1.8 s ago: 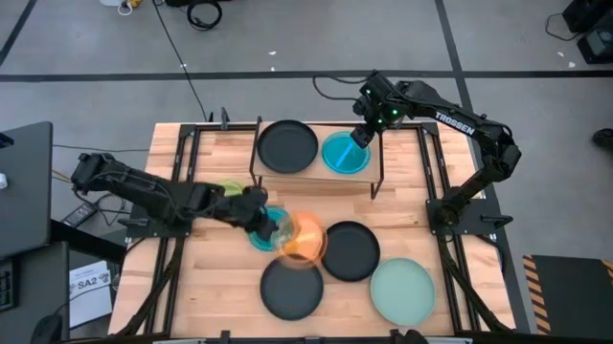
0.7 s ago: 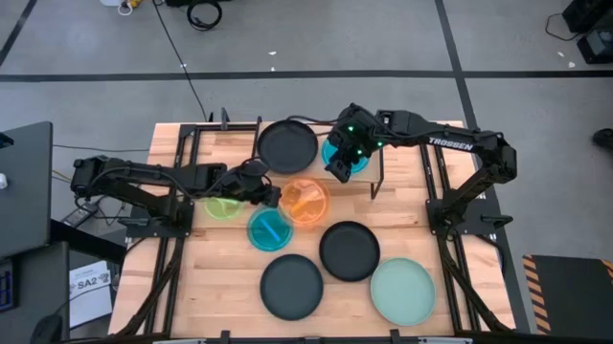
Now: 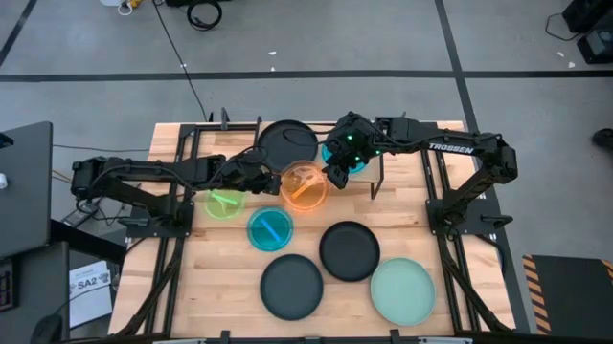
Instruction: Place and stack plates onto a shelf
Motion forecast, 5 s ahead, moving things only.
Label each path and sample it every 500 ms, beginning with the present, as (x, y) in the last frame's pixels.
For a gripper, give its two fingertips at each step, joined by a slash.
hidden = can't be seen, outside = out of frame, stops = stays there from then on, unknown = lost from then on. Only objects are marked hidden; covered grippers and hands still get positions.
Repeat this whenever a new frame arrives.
translucent orange plate: (305, 186) (307, 183) (308, 182) (309, 182) (311, 182) (319, 175) (335, 157) (347, 140) (348, 145) (347, 149) (346, 152)
robot's right gripper: (322, 172)/(326, 164) (322, 172)/(326, 164) (323, 171)/(325, 165) (324, 168)/(324, 167) (324, 168)/(324, 168) (331, 159)/(331, 158) (347, 141)/(348, 141) (360, 124)/(360, 124) (362, 131)/(362, 131) stops

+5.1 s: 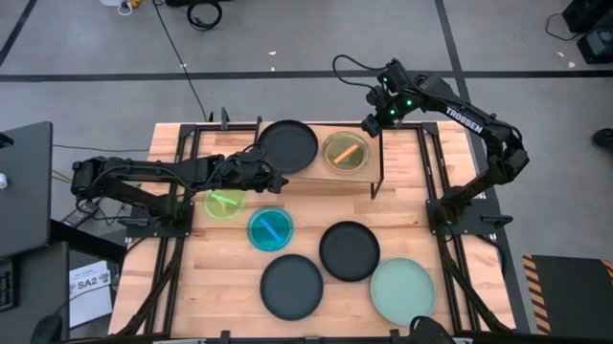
dark blue-gray plate: (291, 287) (291, 287) (291, 287) (291, 287) (291, 287) (291, 288) (290, 290) (289, 292) (288, 290) (289, 272) (288, 234)
robot's left gripper: (284, 180)/(288, 180) (285, 188)/(289, 190) (277, 222)/(279, 227) (264, 250)/(268, 254) (259, 269)/(264, 272) (262, 273)/(266, 276) (263, 274)/(267, 277) (265, 277)/(266, 278) (266, 273)/(266, 273) (263, 264)/(264, 264) (266, 221)/(267, 221)
robot's right gripper: (361, 130)/(365, 127) (362, 129)/(368, 125) (363, 129)/(368, 125) (363, 129)/(368, 125) (363, 129)/(368, 125) (363, 128)/(368, 125) (363, 128)/(368, 125) (363, 128)/(368, 125) (361, 131)/(366, 127) (352, 147)/(356, 142) (345, 168)/(348, 162)

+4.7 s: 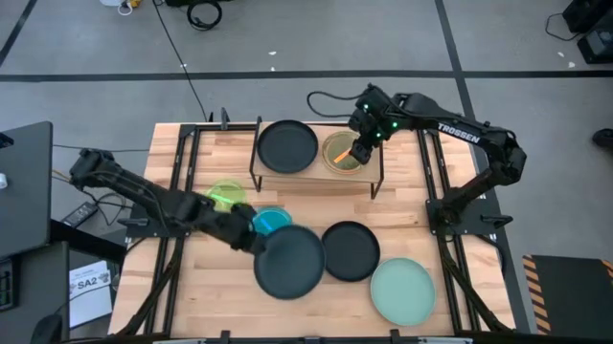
dark blue-gray plate: (289, 262) (286, 216) (283, 169) (283, 140) (286, 140) (286, 140) (286, 141) stops
robot's left gripper: (265, 249)/(265, 249) (267, 204)/(267, 204) (263, 167)/(264, 167) (256, 143)/(256, 143) (261, 144)/(262, 144) (261, 143)/(262, 143) (259, 142)/(261, 142) (257, 142)/(263, 140) (259, 138)/(265, 135) (254, 132)/(261, 129) (250, 128)/(256, 128)
robot's right gripper: (349, 155)/(352, 149) (346, 178)/(349, 171) (355, 187)/(357, 179) stops

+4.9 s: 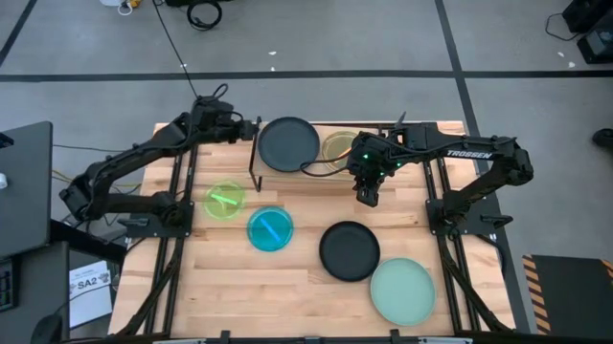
translucent blue plate: (270, 228) (270, 228) (270, 228) (270, 228) (270, 228) (270, 228) (270, 228) (270, 229) (271, 232) (280, 237) (298, 234)
robot's left gripper: (252, 130)/(259, 130) (238, 163)/(244, 164) (232, 199)/(239, 203) (234, 215)/(243, 219) (237, 219)/(246, 225) (243, 226)/(251, 230) (245, 227)/(253, 231) (247, 228)/(253, 230) (250, 229)/(251, 230) (261, 230)/(261, 230) (280, 229)/(280, 229)

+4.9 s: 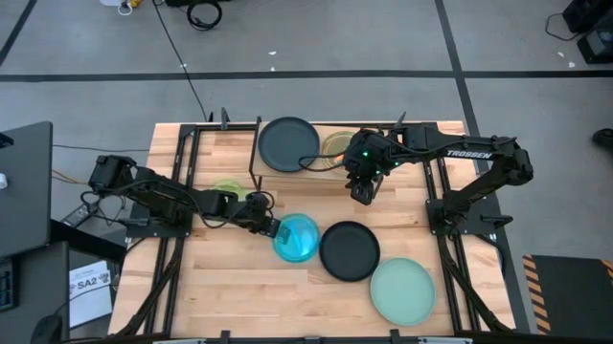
translucent blue plate: (296, 238) (305, 220) (314, 203) (319, 191) (320, 189) (320, 188) (321, 187) (325, 183) (329, 179) (339, 159) (343, 153)
robot's left gripper: (276, 229)/(276, 229) (290, 222)/(290, 222) (297, 198)/(297, 198) (298, 187)/(298, 187) stops
robot's right gripper: (346, 188)/(348, 180) (338, 186)/(341, 178) (337, 185)/(341, 178) (337, 181)/(341, 174) (337, 180)/(340, 175) (338, 178)/(339, 176) (338, 176)/(338, 176) (338, 172)/(338, 172) (343, 163)/(343, 162) (353, 147)/(354, 147) (368, 127)/(368, 127)

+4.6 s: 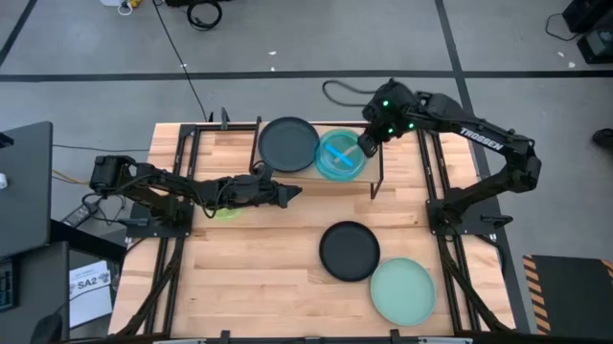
robot's left gripper: (298, 187)/(301, 189) (298, 187)/(301, 189) (298, 187)/(301, 189) (298, 187)/(301, 189) (298, 187)/(301, 189) (299, 205)/(303, 207) (317, 224)/(322, 230) (326, 227)/(332, 234) (321, 230)/(327, 236) (322, 234)/(325, 237) (322, 235)/(323, 237)
robot's right gripper: (358, 141)/(358, 141) (368, 130)/(368, 130) stops

